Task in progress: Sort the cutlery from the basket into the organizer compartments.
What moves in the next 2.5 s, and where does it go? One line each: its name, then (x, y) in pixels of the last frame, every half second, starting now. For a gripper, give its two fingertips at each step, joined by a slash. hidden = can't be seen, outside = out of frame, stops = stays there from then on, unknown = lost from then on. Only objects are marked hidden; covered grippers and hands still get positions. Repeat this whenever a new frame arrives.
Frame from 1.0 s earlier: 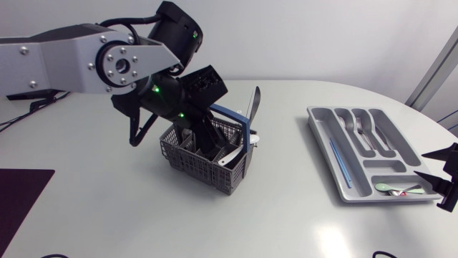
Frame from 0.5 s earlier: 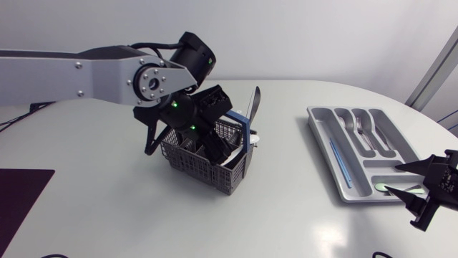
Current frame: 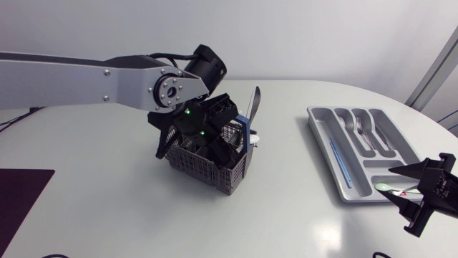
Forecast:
white spoon: (240, 149) (237, 145) (235, 142) (233, 139) hidden hidden
robot's left gripper: (216, 145)/(232, 167) (219, 150)/(234, 171) (221, 155)/(229, 166) (221, 158)/(225, 164) (222, 160)/(225, 164) (223, 153)/(225, 156)

